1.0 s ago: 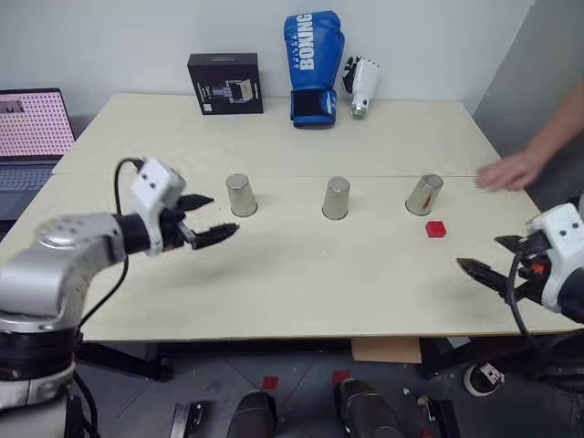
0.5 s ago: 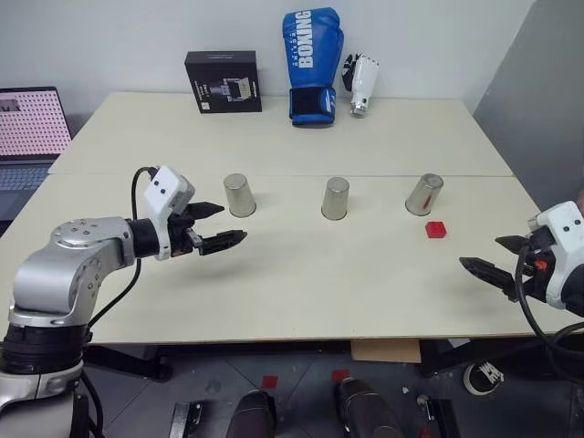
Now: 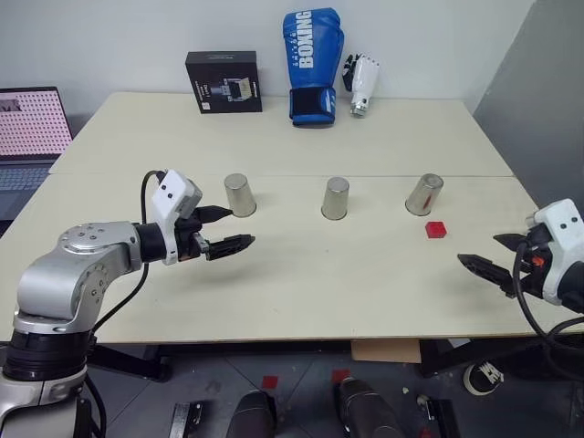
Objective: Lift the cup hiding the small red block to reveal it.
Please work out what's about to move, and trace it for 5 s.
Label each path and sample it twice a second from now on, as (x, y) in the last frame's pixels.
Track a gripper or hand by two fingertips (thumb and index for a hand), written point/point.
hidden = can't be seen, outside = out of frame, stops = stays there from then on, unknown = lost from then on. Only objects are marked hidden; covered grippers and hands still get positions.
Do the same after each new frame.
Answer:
metal cup: (424, 195) (424, 190) (439, 189) (421, 207) (343, 195) (349, 200) (352, 200) (351, 199) (349, 199) (347, 199) (343, 199)
metal cup: (336, 198) (336, 198) (336, 198) (355, 199) (429, 201) (422, 200) (427, 201) (427, 201) (427, 201) (424, 200) (418, 198)
left gripper: (234, 212)/(255, 238) (237, 212)/(258, 239) (238, 209)/(259, 236) (237, 204)/(258, 233) (239, 206)/(260, 234) (270, 209)/(292, 236) (332, 197)/(355, 219) (341, 180)/(355, 194) (350, 163)/(356, 169) (333, 164)/(341, 172) (300, 200)/(319, 220)
right gripper: (457, 255)/(493, 236) (458, 253)/(493, 234) (458, 251)/(494, 232) (455, 251)/(492, 232) (451, 252)/(486, 232) (431, 260)/(462, 236) (420, 262)/(451, 232) (421, 261)/(454, 231) (421, 260)/(458, 231) (411, 255)/(447, 230) (395, 244)/(430, 227)
hand on the left: outside outside (456, 184)/(422, 186) (435, 212)/(400, 217) (356, 204)/(326, 197) (362, 208)/(328, 193) outside outside outside outside outside
hand on the right: outside outside outside (394, 179)/(369, 193) (443, 196)/(414, 204) (459, 199)/(434, 201) (566, 204)/(559, 195) outside outside outside outside

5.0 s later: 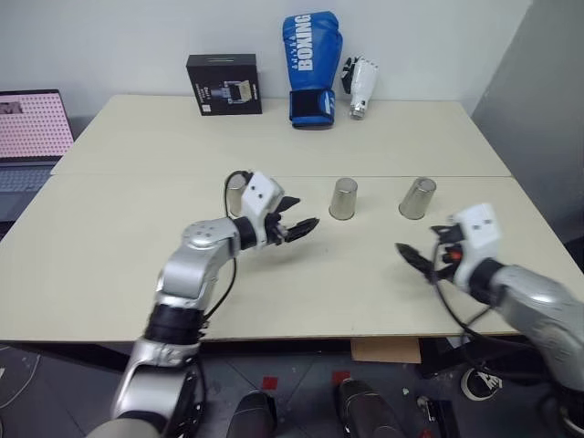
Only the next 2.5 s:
metal cup: (343, 199) (341, 199) (339, 198) (345, 190) (360, 190) (371, 192)
left gripper: (300, 200)/(319, 220) (287, 204)/(309, 231) (279, 208)/(303, 237) (278, 210)/(302, 241) stops
right gripper: (395, 244)/(430, 227) (358, 228)/(387, 216) (334, 205)/(357, 195) (332, 185)/(354, 175) (348, 179)/(370, 169) (367, 172)/(391, 159)

